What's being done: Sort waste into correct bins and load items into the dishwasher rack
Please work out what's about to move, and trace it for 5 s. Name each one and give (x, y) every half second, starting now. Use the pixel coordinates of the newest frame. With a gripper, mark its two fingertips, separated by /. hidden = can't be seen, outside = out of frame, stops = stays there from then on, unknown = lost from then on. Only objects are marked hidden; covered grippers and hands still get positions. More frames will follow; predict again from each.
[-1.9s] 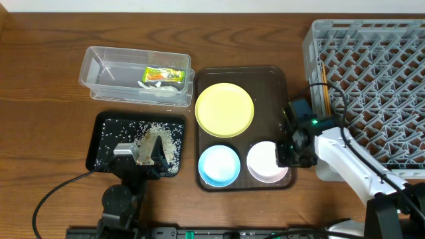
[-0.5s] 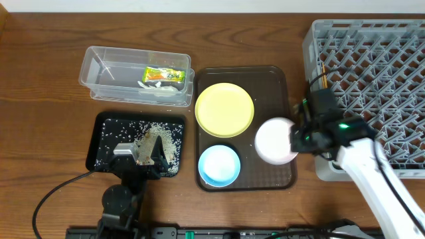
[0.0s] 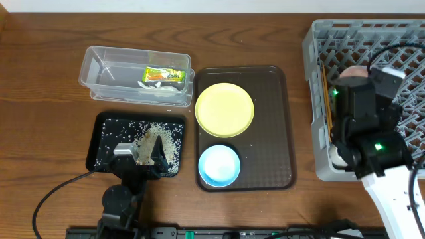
pink bowl: (356, 84) (362, 92) (369, 100) (359, 104) (353, 116) (348, 124) stops
light blue bowl: (219, 165) (219, 165) (219, 165) (219, 165) (219, 165) (219, 165) (219, 165) (219, 165) (230, 156) (289, 117) (358, 70)
robot's right gripper: (387, 97)/(387, 97) (405, 102)/(405, 102) (381, 102)/(381, 102) (369, 108)/(370, 108) (354, 120)/(362, 120) (329, 118)/(347, 121) (260, 127)/(275, 127) (232, 158)/(244, 155) (243, 157)/(243, 157) (349, 88)/(349, 88) (386, 68)/(386, 68)

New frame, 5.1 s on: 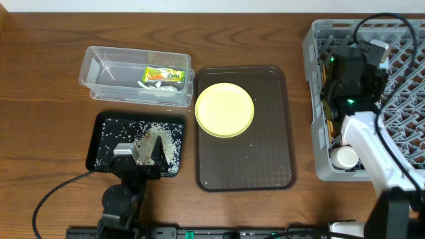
light blue bowl: (372, 61) (366, 59) (358, 63) (342, 78) (335, 86) (335, 86) (335, 86) (335, 86) (335, 86) (335, 86) hidden
yellow plate: (224, 110) (224, 110) (224, 110) (224, 110) (224, 110) (224, 110) (224, 110) (224, 110) (224, 110) (235, 109) (315, 67)
robot's right gripper: (383, 68)/(383, 68) (375, 64)/(375, 64) (374, 64)/(374, 64) (344, 79)/(357, 77) (319, 87)/(340, 85) (276, 100)/(298, 96) (262, 123)/(282, 118) (245, 117)/(259, 117) (246, 120)/(253, 121) (263, 108)/(263, 108) (353, 75)/(353, 75)

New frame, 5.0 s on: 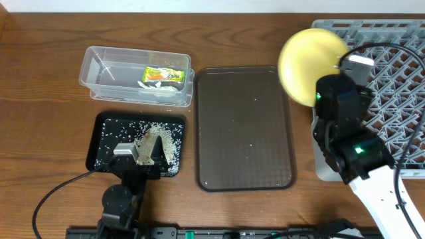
yellow plate: (315, 67) (400, 75) (384, 92) (379, 92) (377, 93) stops
robot's right gripper: (353, 75)/(353, 75) (423, 89)/(423, 89) (407, 91)/(407, 91) (371, 85)/(399, 84) (312, 80)/(351, 76) (270, 96)/(307, 87) (266, 99)/(303, 89) (264, 99)/(300, 89) (259, 100)/(295, 89) (259, 103)/(294, 91) (260, 108)/(295, 97)

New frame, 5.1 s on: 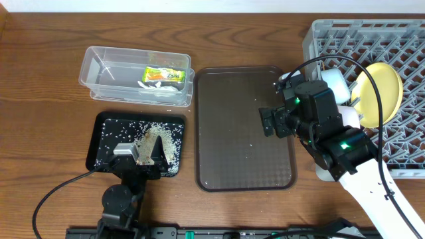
robot's right gripper: (260, 108)/(295, 97) (260, 108)/(295, 97) (260, 108)/(295, 97) (270, 103)/(308, 91) (293, 104)/(336, 94) (322, 134)/(365, 133) (320, 131)/(360, 132) (315, 130)/(353, 130) (312, 134)/(348, 134) stops

